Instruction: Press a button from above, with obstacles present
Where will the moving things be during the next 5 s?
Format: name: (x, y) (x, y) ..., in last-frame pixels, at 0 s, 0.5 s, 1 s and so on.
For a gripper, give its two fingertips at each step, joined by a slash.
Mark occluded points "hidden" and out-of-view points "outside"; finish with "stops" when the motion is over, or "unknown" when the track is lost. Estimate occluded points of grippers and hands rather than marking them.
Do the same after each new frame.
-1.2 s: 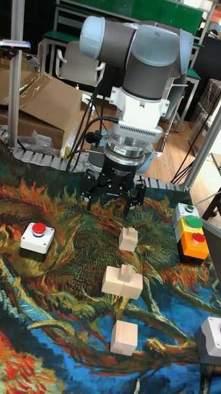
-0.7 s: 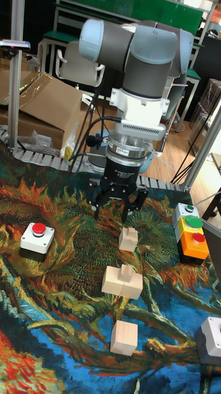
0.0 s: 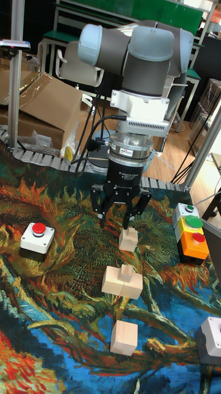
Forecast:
black two-finger gripper: (102, 227)/(125, 229) (103, 226)/(123, 227) (105, 226)/(122, 227) (106, 224)/(119, 224) (103, 220)/(112, 221) (99, 221)/(103, 221) (92, 217)/(96, 218) (75, 215)/(86, 216) (71, 215)/(76, 216) (68, 215)/(71, 215) (61, 215)/(64, 215)

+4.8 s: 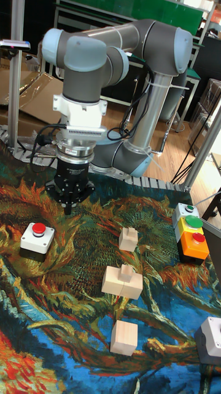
black two-finger gripper: (66, 214)/(69, 214) (54, 216)/(57, 216) (47, 219)/(50, 219) (44, 224)/(47, 224) (40, 229)/(43, 229) (38, 228)/(41, 228) (38, 228)/(42, 228) (39, 229)/(42, 229) (42, 226)/(45, 227) (45, 224)/(48, 225) (51, 225)/(54, 225)

